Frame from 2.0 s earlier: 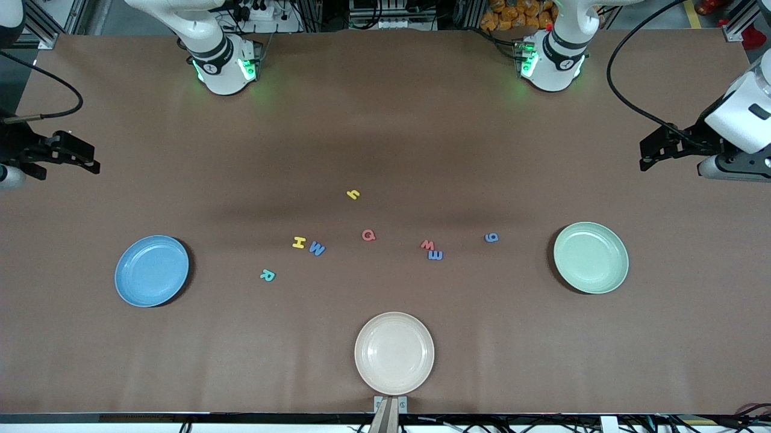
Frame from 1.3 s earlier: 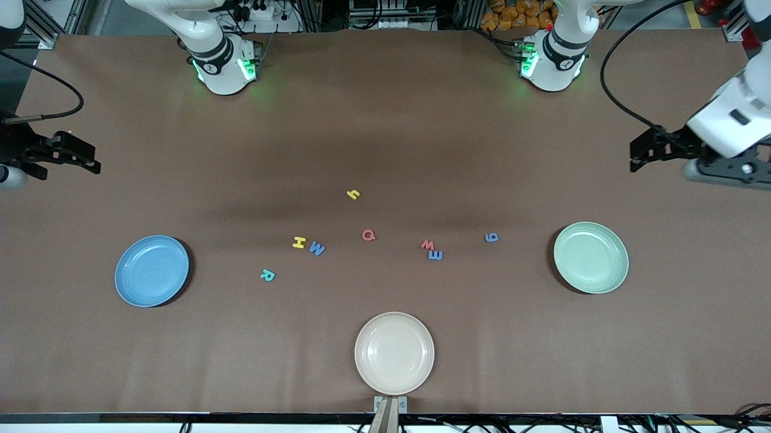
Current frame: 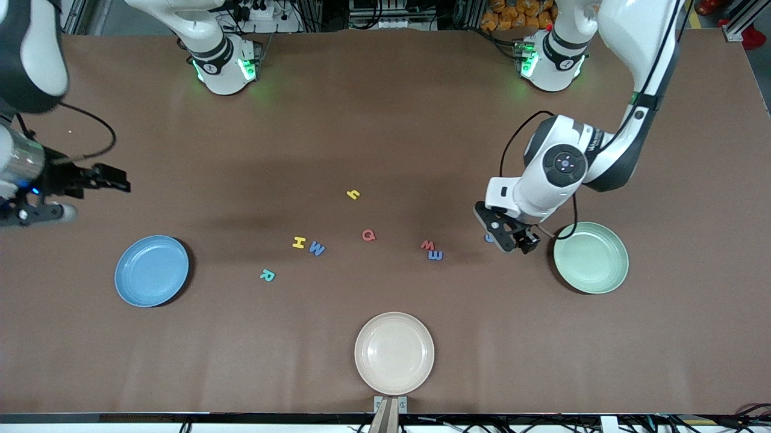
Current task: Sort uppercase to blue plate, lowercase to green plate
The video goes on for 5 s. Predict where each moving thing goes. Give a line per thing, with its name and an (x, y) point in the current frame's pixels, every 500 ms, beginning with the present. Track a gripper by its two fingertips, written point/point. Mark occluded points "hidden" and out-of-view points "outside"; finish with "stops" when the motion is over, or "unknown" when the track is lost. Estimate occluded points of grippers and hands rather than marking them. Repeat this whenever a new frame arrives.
teal letter R: (267, 275) (267, 275) (267, 275) (267, 275) (267, 275) (267, 275) hidden hidden hidden (148, 281) hidden
blue lowercase g: (492, 237) hidden hidden (492, 237) (492, 237) (492, 241) hidden hidden (578, 248) stops
robot's left gripper: (493, 218)/(513, 246) (478, 225)/(492, 250) (478, 225)/(489, 249) (484, 231)/(495, 253) (485, 231)/(495, 250) (508, 246)/(513, 254) (575, 257)/(583, 264) (582, 250)/(598, 262) (505, 239)/(523, 267) (453, 231)/(464, 260) (447, 232)/(453, 261)
robot's right gripper: (88, 197)/(131, 190) (157, 257)/(194, 249) (212, 287)/(245, 270) (231, 293)/(259, 273) (247, 285)/(273, 266) (253, 287)/(279, 267) (257, 286)/(277, 271) (262, 282)/(272, 275) (222, 291)/(233, 284) (148, 286)/(159, 278) (155, 290)/(179, 271)

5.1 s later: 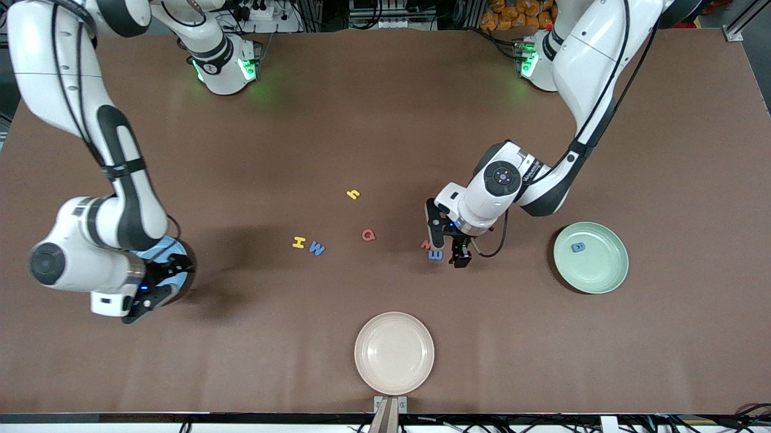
yellow uppercase H: (299, 243) (299, 243) (299, 243) (299, 243) (299, 243) (296, 245) (285, 248) (249, 257) hidden (141, 269) (141, 269)
blue lowercase m: (435, 255) (435, 255) (435, 255) (435, 255) (435, 255) (435, 260) hidden (575, 272) hidden (575, 237) (575, 237)
robot's left gripper: (446, 232)/(452, 261) (439, 239)/(440, 268) (437, 240)/(435, 268) (436, 241)/(433, 269) (437, 247)/(435, 268) (444, 261)/(444, 271) (504, 273)/(507, 284) (584, 259)/(590, 269) (584, 235)/(590, 243) (568, 225)/(584, 247) (495, 210)/(509, 241)
robot's right gripper: (163, 290)/(189, 270) (222, 272)/(253, 261) (261, 250)/(292, 251) (271, 245)/(301, 249) (279, 241)/(309, 245) (286, 241)/(305, 244) (289, 243)/(300, 244) (223, 259)/(235, 259) (137, 264)/(151, 261) (158, 269)/(191, 260) (258, 258)/(290, 248)

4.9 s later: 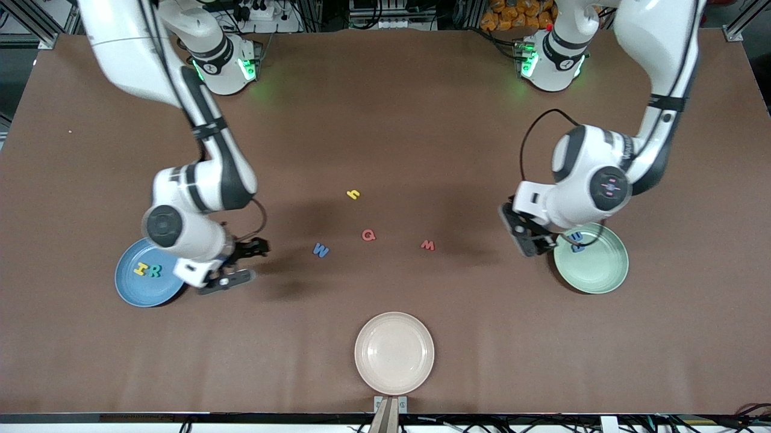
red letter Q: (369, 236) (369, 236) (369, 236) hidden hidden hidden hidden hidden hidden hidden (150, 281)
robot's left gripper: (509, 213)/(526, 243) (460, 212)/(468, 245) (431, 221)/(435, 251) (430, 226)/(433, 256) (426, 232)/(429, 262) (426, 232)/(428, 261) (426, 241)/(427, 256) (434, 252)/(435, 261) (470, 269)/(472, 278) (558, 266)/(563, 275) (603, 257)/(610, 265)
robot's right gripper: (233, 263)/(265, 253) (306, 246)/(337, 236) (333, 236)/(363, 228) (346, 232)/(376, 227) (346, 235)/(377, 233) (350, 231)/(380, 232) (357, 231)/(378, 233) (368, 233)/(372, 234) (344, 246)/(347, 247) (229, 276)/(233, 276) (136, 274)/(141, 272)

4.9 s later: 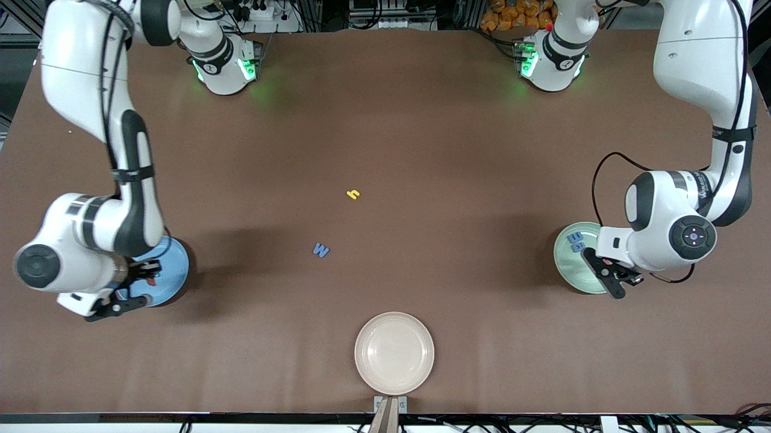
blue uppercase W: (320, 250) (320, 250) (320, 250) (320, 250) (320, 250) (320, 250) hidden (190, 285) (178, 286) (159, 287) (145, 287)
red letter Q: (151, 281) (150, 280) (149, 279) (149, 279) (149, 279) (149, 279) (149, 279) hidden hidden hidden (176, 265)
robot's left gripper: (600, 259)/(607, 267) (590, 252)/(610, 273) (509, 237)/(541, 252) (472, 228)/(506, 235) (470, 227)/(504, 233) (463, 224)/(497, 229) (450, 219)/(484, 222) (425, 205)/(458, 204) (371, 188)/(402, 180) (343, 196)/(368, 179) (344, 201)/(367, 183)
robot's right gripper: (149, 275)/(153, 274) (155, 277)/(177, 268) (245, 276)/(276, 262) (291, 273)/(318, 254) (304, 261)/(329, 242) (308, 258)/(328, 244) (317, 253)/(327, 247) (231, 279)/(242, 273) (123, 279)/(136, 273) (110, 282)/(143, 266) (111, 282)/(144, 265)

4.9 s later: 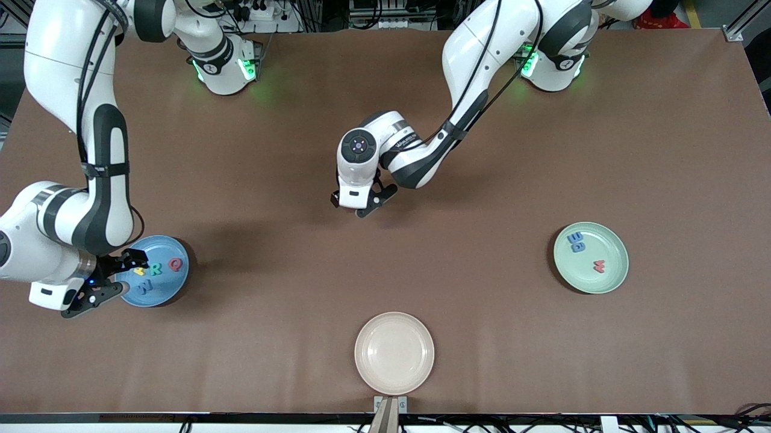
robot's left gripper: (343, 201)/(366, 183) (343, 199)/(366, 181) (346, 199)/(364, 185) (346, 196)/(358, 186) (349, 203)/(356, 198) (397, 234)/(406, 231) (525, 257)/(534, 259) (574, 250)/(583, 252) (586, 251)/(601, 255) (603, 251)/(639, 262) (612, 256)/(648, 266)
robot's right gripper: (111, 282)/(145, 265) (110, 276)/(144, 260) (90, 261)/(129, 250) (27, 237)/(75, 231) (24, 188)/(73, 189) (33, 168)/(81, 167) (38, 167)/(86, 166) (35, 167)/(83, 165) stops

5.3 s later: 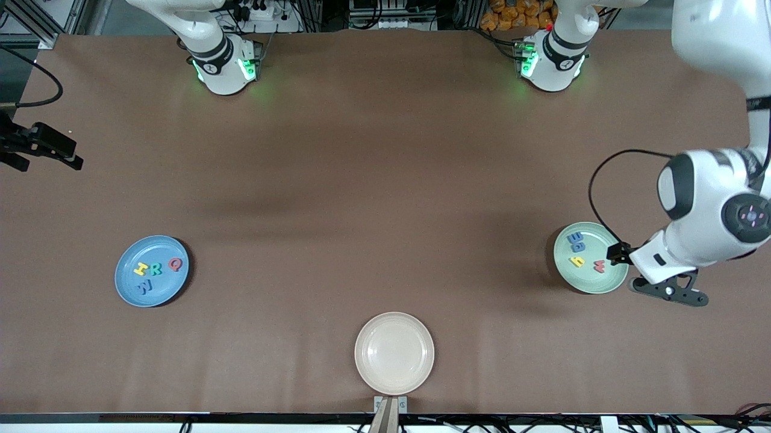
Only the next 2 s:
robot's left gripper: (614, 262)/(655, 272) (610, 223)/(660, 227) (620, 190)/(672, 191) (634, 188)/(687, 187) (640, 183)/(693, 182)

